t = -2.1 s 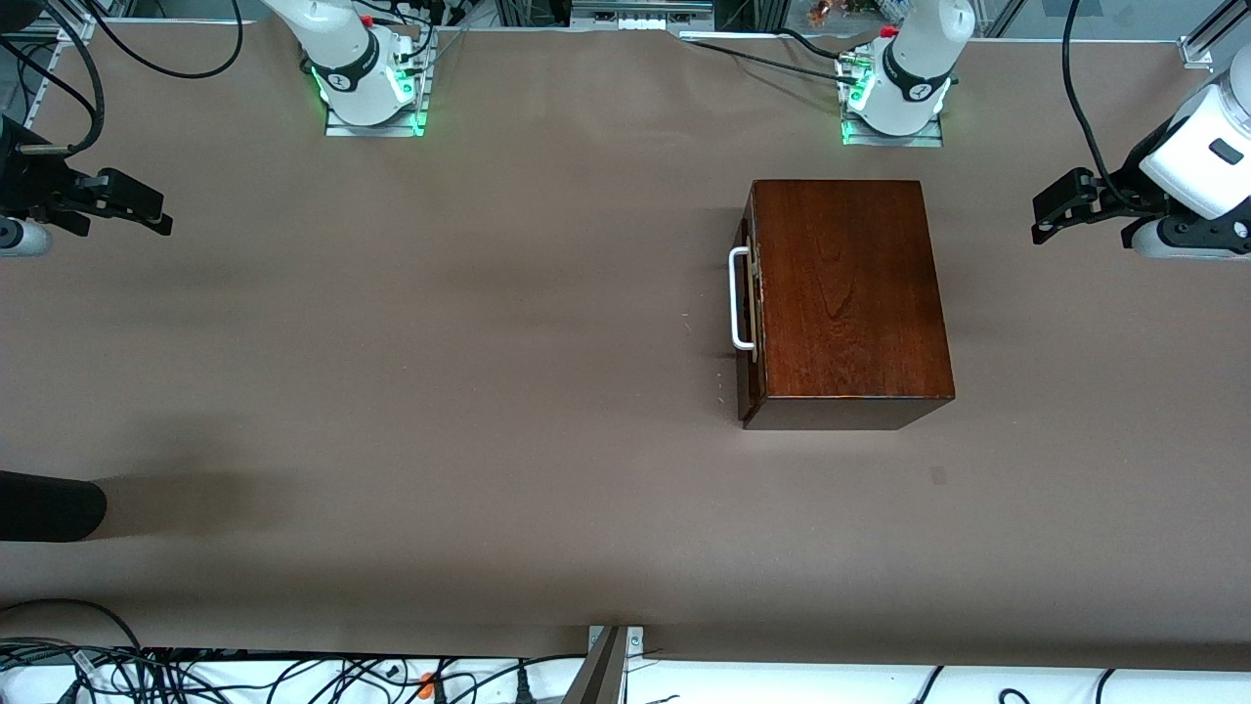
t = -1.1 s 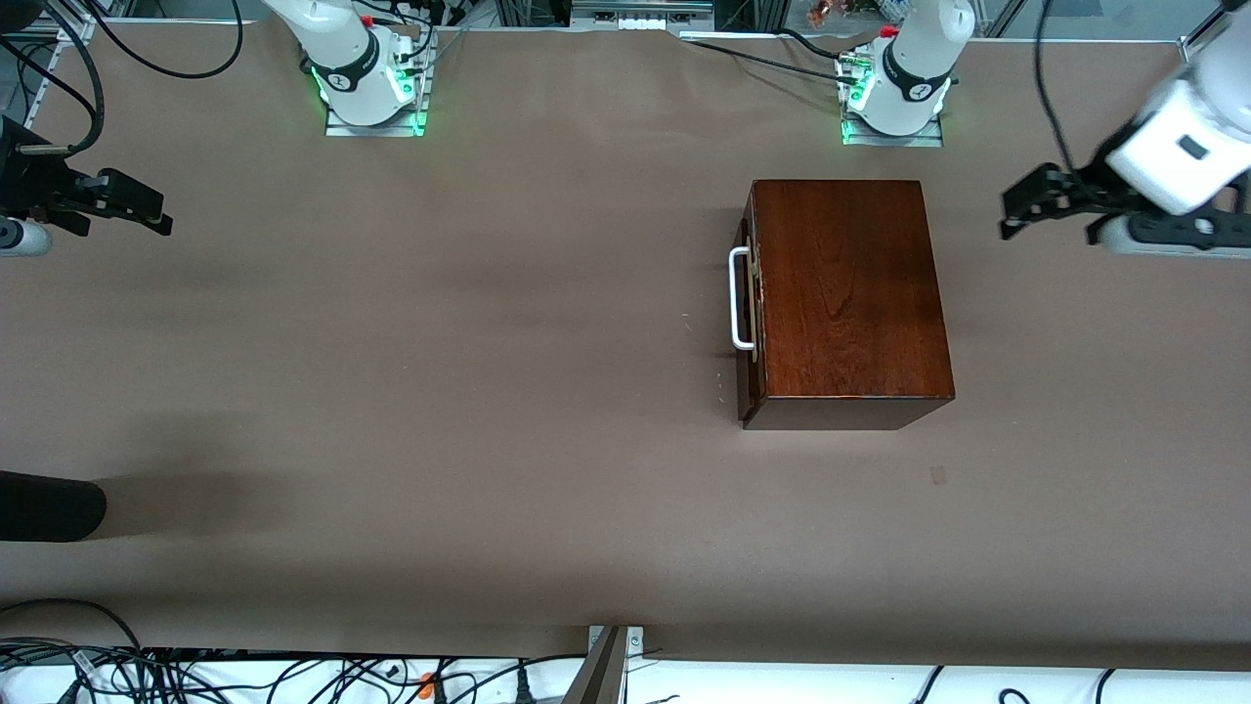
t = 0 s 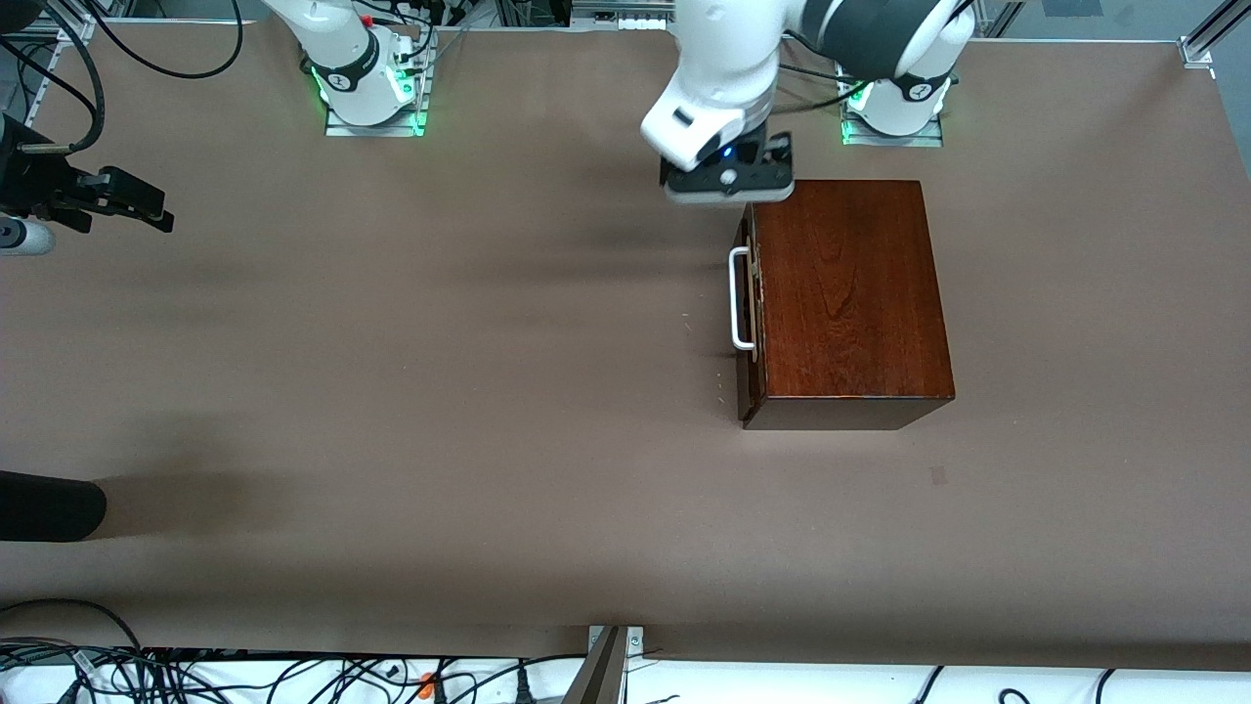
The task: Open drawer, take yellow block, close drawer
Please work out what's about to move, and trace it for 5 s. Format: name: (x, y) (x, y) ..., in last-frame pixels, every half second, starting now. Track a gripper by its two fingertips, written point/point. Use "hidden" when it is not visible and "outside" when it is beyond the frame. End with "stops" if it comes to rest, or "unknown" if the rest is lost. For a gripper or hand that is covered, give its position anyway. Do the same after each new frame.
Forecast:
wooden drawer with white handle: (835, 301) (835, 301) (835, 301) (835, 301) (835, 301) (834, 301) (825, 301) (809, 301) (780, 301) (751, 301) (738, 301)
yellow block: hidden hidden hidden hidden hidden hidden hidden (758, 266) (731, 266) (704, 266) (690, 266)
robot's left gripper: (688, 196)/(758, 194) (669, 247)/(730, 242) (676, 275)/(733, 271) (683, 286)/(737, 283) (684, 292)/(737, 290) (687, 300)/(740, 296) (674, 301)/(726, 297) (657, 300)/(709, 296) (631, 297)/(683, 293) (602, 295)/(654, 292) (588, 294)/(639, 290)

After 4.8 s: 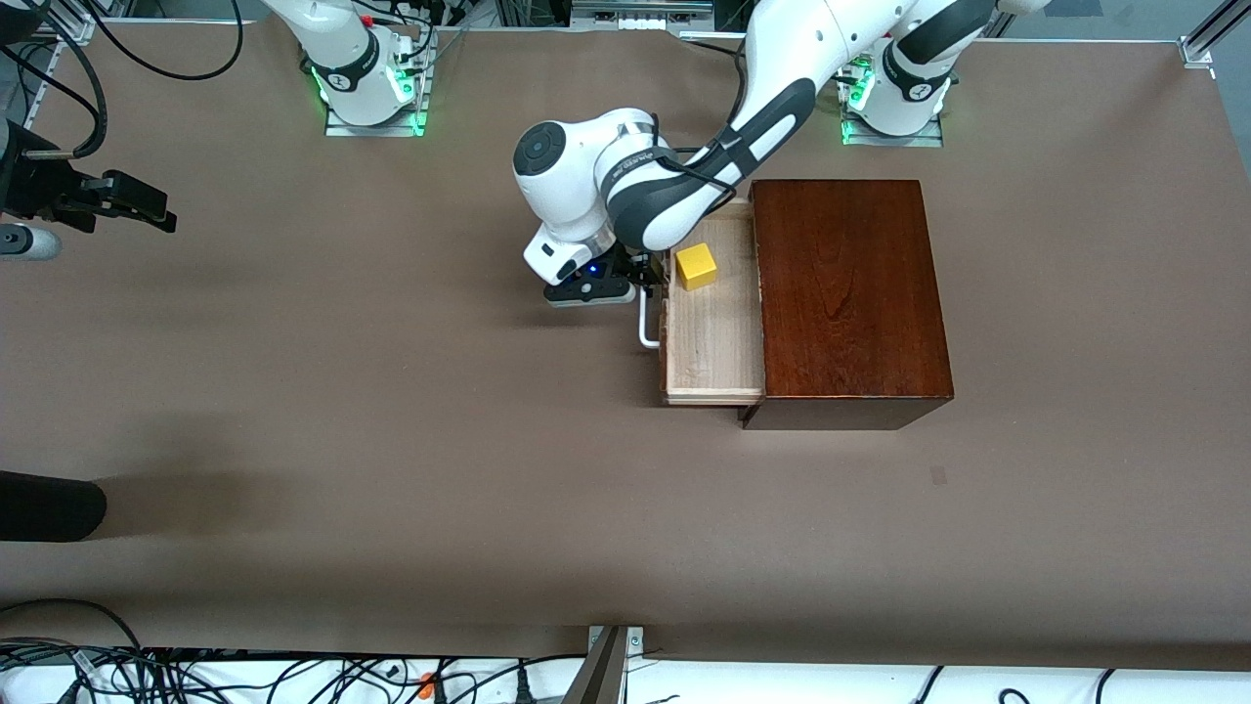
wooden drawer with white handle: (743, 301) (731, 301) (715, 301) stops
yellow block: (696, 266) (682, 266) (669, 266) stops
robot's left gripper: (595, 294)/(646, 291) (583, 294)/(634, 290) (566, 289)/(617, 286) (569, 257)/(632, 253) (748, 289)/(820, 284) (890, 317)/(963, 314) (1009, 266)/(1088, 271) (1020, 243)/(1099, 251) stops
robot's right gripper: (95, 225)/(170, 225) (98, 225)/(172, 225) (105, 224)/(179, 223) (116, 232)/(188, 231) (138, 229)/(208, 239) (334, 242)/(394, 272) (526, 249)/(566, 295) (626, 246)/(652, 297) (661, 244)/(686, 291) (659, 249)/(681, 296) (650, 236)/(672, 284)

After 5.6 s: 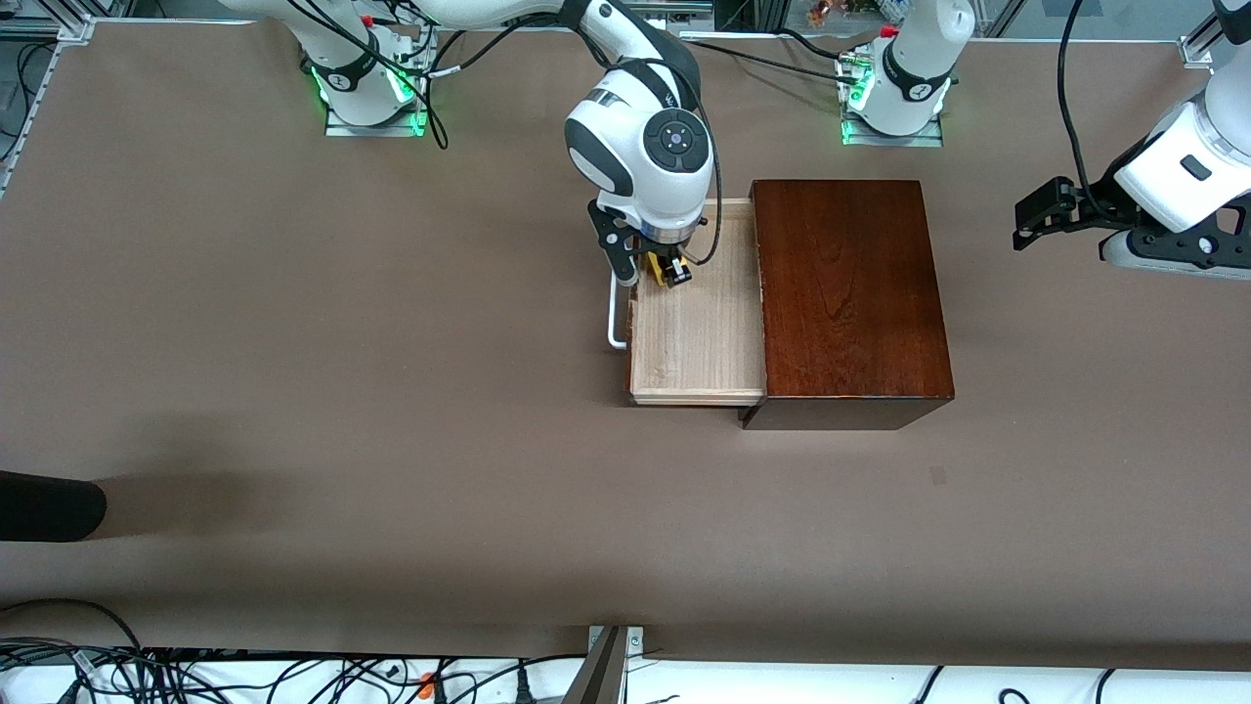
yellow block: (665, 268) (653, 274) (553, 291) (407, 332) (344, 356) (321, 366) stops
robot's left gripper: (1018, 242)/(1099, 251) (1019, 242)/(1099, 251) (1000, 239)/(1079, 250) (873, 233)/(944, 260) (694, 198)/(737, 253) (622, 210)/(617, 267) (612, 240)/(596, 290) (618, 252)/(602, 301) (626, 256)/(615, 306) (631, 251)/(625, 302) (639, 251)/(636, 303)
robot's right gripper: (654, 249)/(667, 278) (635, 257)/(649, 288) (531, 275)/(557, 304) (381, 332)/(416, 350) (283, 368)/(319, 373) (303, 377)/(335, 377) (290, 373)/(342, 372) (251, 355)/(311, 353) (159, 324)/(232, 323) (97, 290)/(176, 282) (94, 280)/(170, 270)

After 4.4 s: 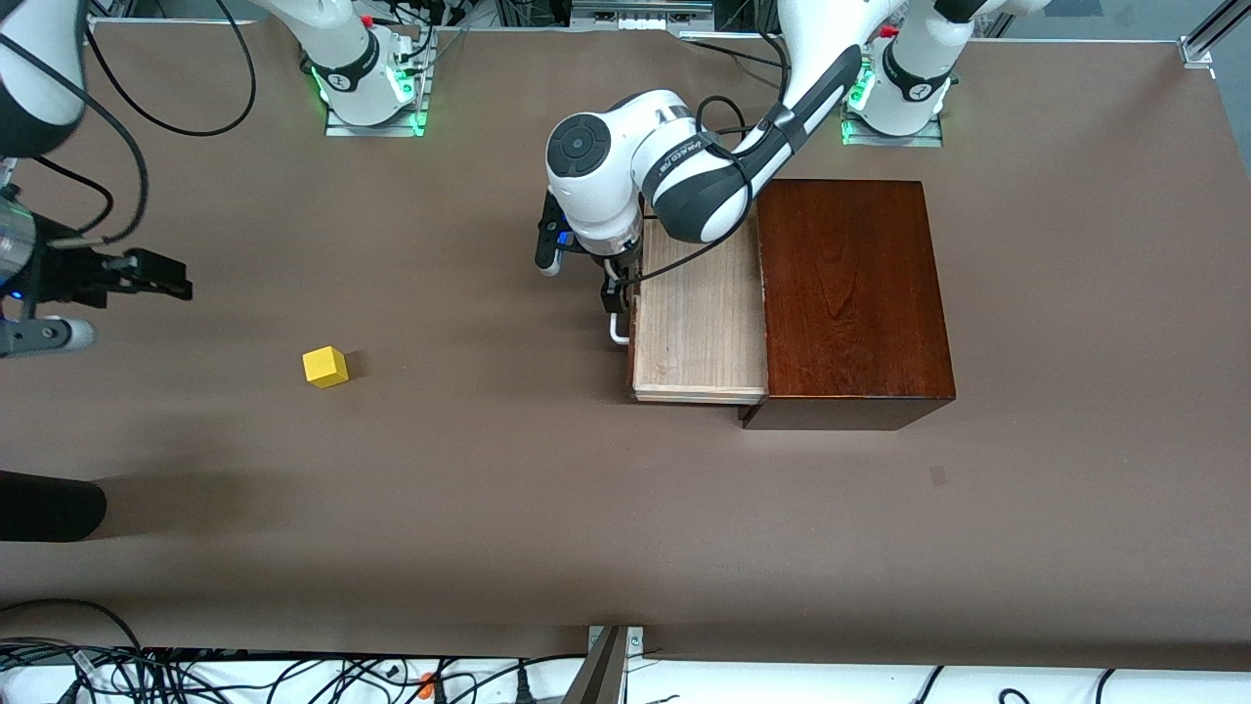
wooden drawer with white handle: (715, 301) (717, 299) (742, 301) (785, 301) (807, 301) (828, 301) stops
robot's left gripper: (630, 252)/(623, 304) (634, 249)/(631, 301) (657, 254)/(656, 307) (694, 254)/(699, 307) (718, 253)/(729, 304) (738, 252)/(751, 303) (674, 230)/(704, 269) (645, 231)/(709, 238) (805, 247)/(883, 234) (966, 257)/(1046, 253) (1022, 229)/(1099, 232)
robot's right gripper: (109, 300)/(188, 293) (94, 287)/(170, 278) (104, 257)/(181, 247) (95, 244)/(172, 235) stops

